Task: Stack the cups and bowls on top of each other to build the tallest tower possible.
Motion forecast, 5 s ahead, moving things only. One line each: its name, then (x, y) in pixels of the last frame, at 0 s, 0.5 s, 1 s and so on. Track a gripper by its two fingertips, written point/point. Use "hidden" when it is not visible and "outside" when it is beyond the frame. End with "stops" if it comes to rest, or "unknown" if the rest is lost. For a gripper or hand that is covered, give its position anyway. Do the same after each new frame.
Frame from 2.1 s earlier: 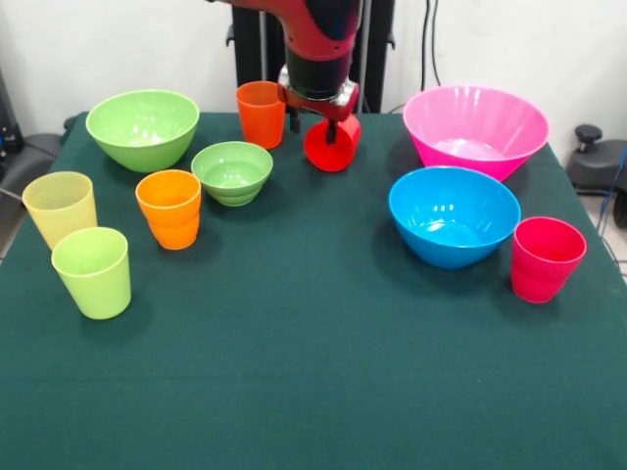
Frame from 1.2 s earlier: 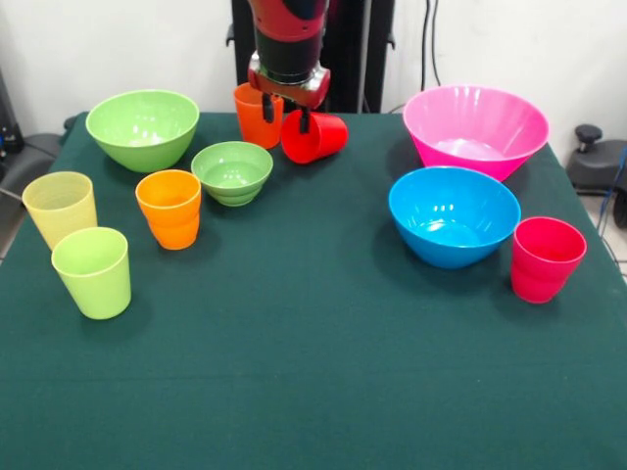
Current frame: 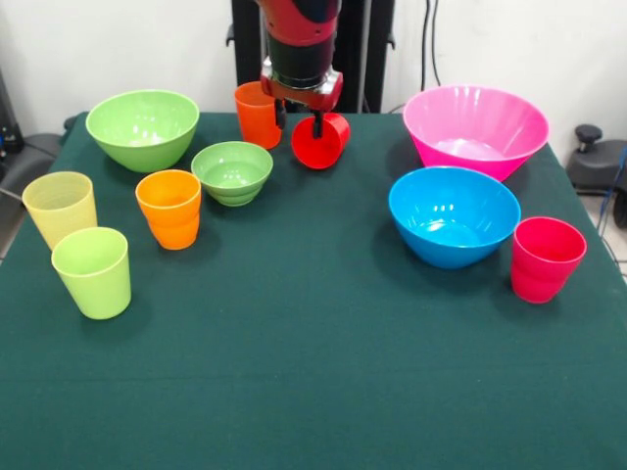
gripper: (315, 136)/(289, 129) (317, 137)/(291, 129) (319, 139)/(293, 132) (318, 147)/(291, 140) (314, 156)/(287, 149) (312, 161)/(285, 153) (307, 162)/(280, 155) stops

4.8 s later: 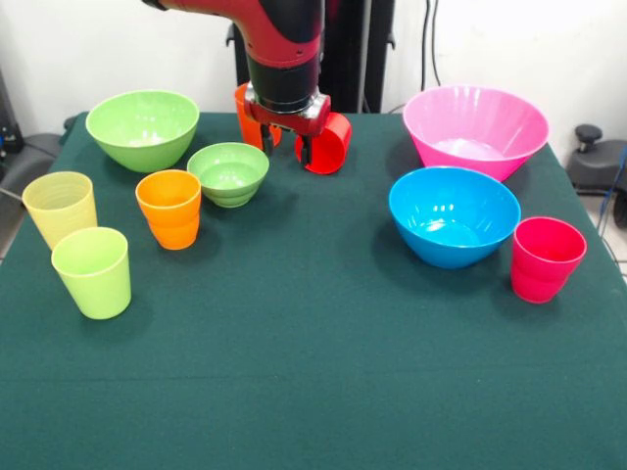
gripper: (303, 163)/(276, 155) (304, 163)/(277, 155) (305, 165)/(277, 157) (308, 162)/(281, 153) (311, 162)/(283, 154) (315, 164)/(287, 155) (319, 162)/(291, 155) (317, 160)/(289, 152) (303, 165)/(274, 157) (296, 167)/(268, 159) (295, 167)/(267, 158)

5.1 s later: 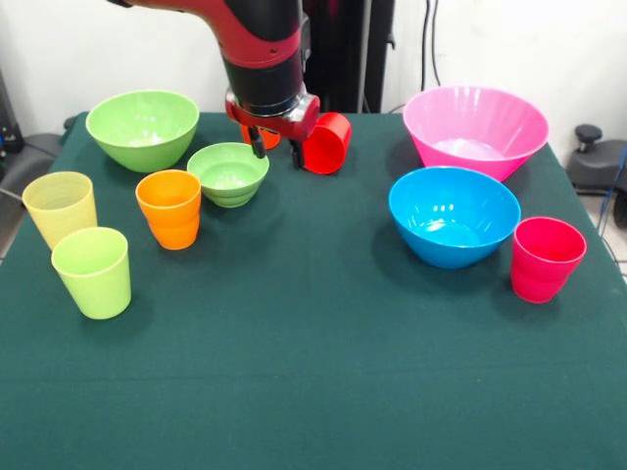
gripper: (295, 167)/(267, 158) (293, 166)/(265, 157) (292, 165)/(264, 156) (294, 168)/(266, 159) (279, 176)/(251, 165) (273, 175)/(246, 165) (271, 180)/(243, 170) (268, 177)/(241, 167) (275, 173)/(248, 163) (283, 183)/(256, 173) (288, 186)/(261, 176)

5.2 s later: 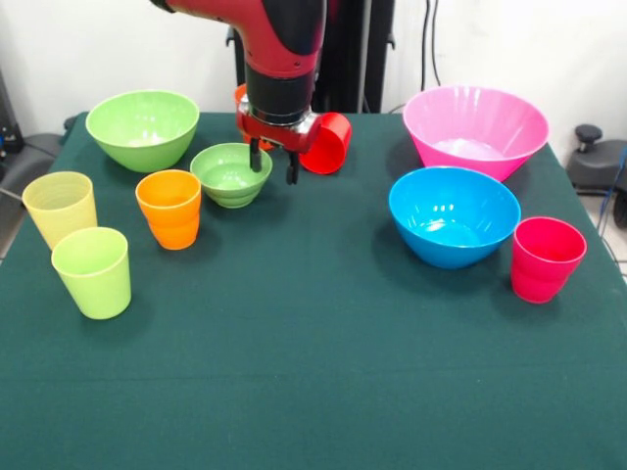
small green bowl: (231, 174) (235, 174) (236, 174) (236, 174) (236, 174) (236, 174) (233, 173) (228, 158) stops
gripper: (289, 182)/(263, 172) (287, 179)/(261, 169) (281, 177)/(255, 167) (280, 176)/(255, 167) (279, 178)/(253, 168) (278, 178)/(253, 168) (278, 177)/(253, 168) (261, 170)/(258, 169) (260, 170)/(258, 169) (258, 173)/(255, 172) (260, 177)/(258, 176)

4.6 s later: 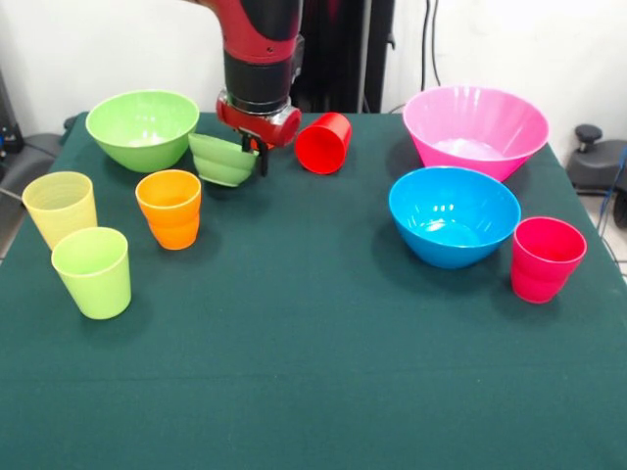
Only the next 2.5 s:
small green bowl: (223, 160) (226, 162) (230, 165) (234, 167) (239, 169) (247, 175)
gripper: (258, 174)/(255, 172) (261, 179)/(259, 177) (264, 182)/(262, 181) (266, 183)/(264, 182) (268, 188)/(266, 187) (276, 194)/(274, 193)

